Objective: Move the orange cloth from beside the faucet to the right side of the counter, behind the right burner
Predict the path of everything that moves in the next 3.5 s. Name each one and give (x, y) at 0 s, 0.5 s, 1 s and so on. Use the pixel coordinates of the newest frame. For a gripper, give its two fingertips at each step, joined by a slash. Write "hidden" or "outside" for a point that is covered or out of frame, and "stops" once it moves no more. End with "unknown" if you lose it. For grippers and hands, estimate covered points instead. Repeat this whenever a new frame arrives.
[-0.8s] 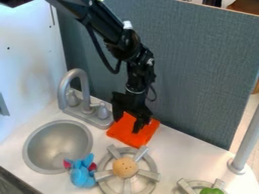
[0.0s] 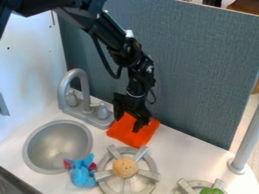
orange cloth: (133, 128) (133, 128) (133, 128) (136, 127) (154, 136) (175, 147) (196, 158) (196, 157)
black robot gripper: (117, 120)/(135, 132) (111, 119)/(128, 129) (111, 126)/(128, 135) (116, 130)/(133, 138) (133, 139)/(151, 147) (152, 149)/(171, 158) (172, 160)/(192, 170) (172, 133)/(192, 144)

